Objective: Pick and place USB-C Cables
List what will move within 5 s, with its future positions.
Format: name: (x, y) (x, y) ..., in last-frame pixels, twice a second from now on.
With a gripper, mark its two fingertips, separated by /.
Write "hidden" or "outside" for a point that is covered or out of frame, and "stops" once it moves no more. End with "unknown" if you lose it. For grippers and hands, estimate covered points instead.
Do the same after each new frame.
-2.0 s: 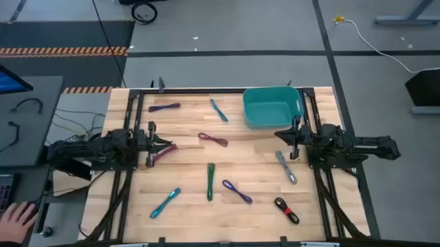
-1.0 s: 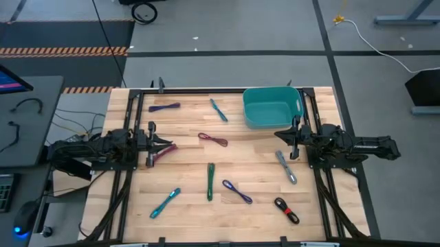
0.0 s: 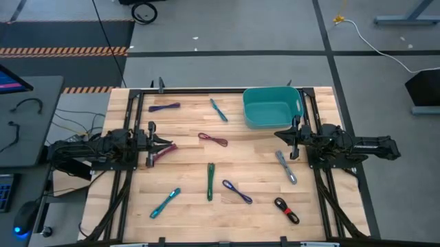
gray coiled cable: (286, 167) (286, 167) (286, 167) (286, 167) (286, 167) (286, 167) (287, 168) (283, 172) (283, 172) (273, 164) (271, 140)
robot's right gripper: (274, 133)/(274, 133) (274, 133)/(274, 133) (274, 133)/(274, 132) (292, 112)/(292, 112) (277, 140)/(277, 140) (287, 156)/(291, 153) (284, 162)/(289, 158) (274, 164)/(279, 160) (278, 176)/(282, 169) (276, 170)/(276, 169) (264, 130)/(265, 130)

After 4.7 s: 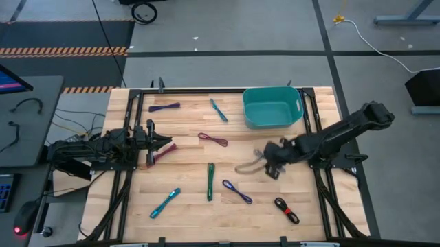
gray coiled cable: (269, 161) (272, 126) (268, 118) (263, 117) (258, 115) stops
black cable with red strap: (287, 211) (287, 211) (287, 211) (287, 211) (287, 211) (287, 211) (287, 211) (281, 201) (260, 152) (270, 111) (273, 110)
robot's right gripper: (268, 160)/(268, 159) (267, 120)/(267, 119) (255, 107)/(257, 106) (250, 108)/(255, 106) (261, 158)/(263, 153) (280, 196)/(284, 189) (286, 214)/(294, 204) (282, 208)/(283, 206) (257, 147)/(259, 146) (269, 110)/(271, 109) (270, 105)/(279, 104)

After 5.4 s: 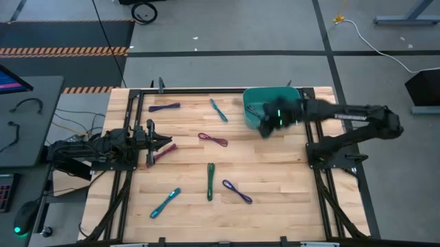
indigo coiled cable: (237, 191) (237, 191) (237, 191) (238, 187) (244, 167) (255, 132) (262, 112) stops
robot's left gripper: (172, 138)/(172, 140) (172, 139)/(172, 140) (172, 139)/(172, 140) (172, 138)/(172, 140) (172, 138)/(172, 140) (172, 138)/(172, 140) (172, 139)/(172, 140) (172, 139)/(172, 140) (171, 137)/(171, 138) (163, 125)/(163, 125) (162, 142)/(163, 143)
robot's right gripper: (257, 130)/(263, 126) (256, 191)/(259, 184) (236, 197)/(237, 187) (234, 187)/(235, 185) (243, 153)/(243, 153) (262, 106)/(262, 106) (261, 109)/(264, 107) (250, 107)/(255, 105) (232, 153)/(236, 150) (228, 178)/(232, 175) (225, 170)/(229, 166)

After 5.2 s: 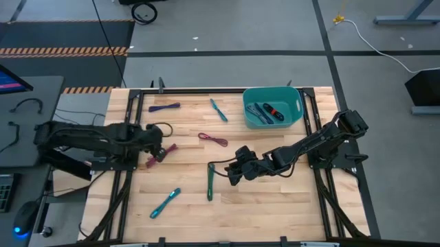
magenta bundled cable: (162, 155) (174, 155) (186, 156) (214, 142) (261, 107) (267, 99) (262, 104) (260, 108) (260, 110) (260, 113) (260, 114)
robot's left gripper: (161, 148)/(162, 148) (160, 148)/(165, 153) (173, 153)/(174, 153) (214, 143)/(214, 143) (263, 102)/(263, 102) (266, 93)/(266, 93) (261, 102)/(261, 102) (262, 102)/(266, 103) (259, 87)/(263, 92) (197, 105)/(199, 110) (186, 134)/(187, 137)
robot's right gripper: (225, 169)/(229, 166) (225, 170)/(229, 166) (238, 171)/(241, 167) (259, 178)/(263, 174) (263, 183)/(267, 180) (262, 185)/(265, 182) (262, 186)/(265, 183) (262, 185)/(265, 183) (263, 184)/(266, 181) (254, 166)/(257, 163) (229, 153)/(231, 149)

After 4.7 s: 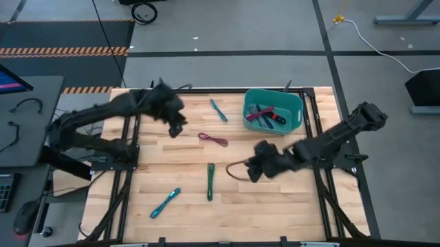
maroon looped cable: (213, 139) (213, 139) (213, 139) (213, 138) (226, 129) (260, 113) (275, 116) stops
turquoise bundled cable: (165, 203) (165, 203) (165, 203) (165, 203) (165, 203) (165, 203) (165, 203) (165, 203) (165, 203) (166, 203) (172, 197)
robot's left gripper: (186, 119)/(187, 123) (186, 140)/(187, 142) (184, 150)/(184, 151) (183, 154)/(183, 154) (183, 148)/(183, 148) (183, 147)/(183, 148) (183, 147)/(183, 148) (181, 150)/(182, 152) (159, 200)/(161, 203) (153, 207)/(161, 215) (161, 206)/(163, 207)
robot's right gripper: (245, 164)/(249, 160) (220, 148)/(222, 144) (211, 143)/(214, 137) (216, 145)/(217, 143) (219, 135)/(220, 135) (261, 117)/(261, 117) (277, 118)/(279, 118) (269, 114)/(275, 111) (258, 137)/(262, 133) (252, 154)/(256, 150) (257, 156)/(259, 152)

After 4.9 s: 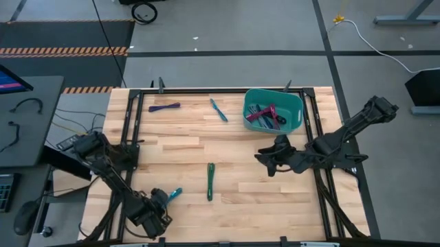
turquoise bundled cable: (167, 202) (192, 177) (230, 138) (259, 110) (267, 101) (270, 110) (273, 117) stops
robot's left gripper: (159, 205)/(162, 208) (172, 190)/(173, 192) (223, 145)/(224, 146) (265, 115)/(266, 116) (264, 112)/(265, 112) (265, 112)/(269, 112) (268, 99)/(272, 101) (235, 128)/(237, 131) (229, 151)/(230, 152) (196, 147)/(197, 147) (188, 150)/(189, 150)
robot's right gripper: (255, 156)/(258, 152) (267, 159)/(268, 155) (269, 151)/(271, 148) (281, 126)/(283, 124) (287, 117)/(288, 116) (290, 112)/(292, 111) (291, 111)/(294, 109) (282, 131)/(283, 127) (264, 157)/(265, 152) (234, 172)/(233, 167) (210, 184)/(204, 175)

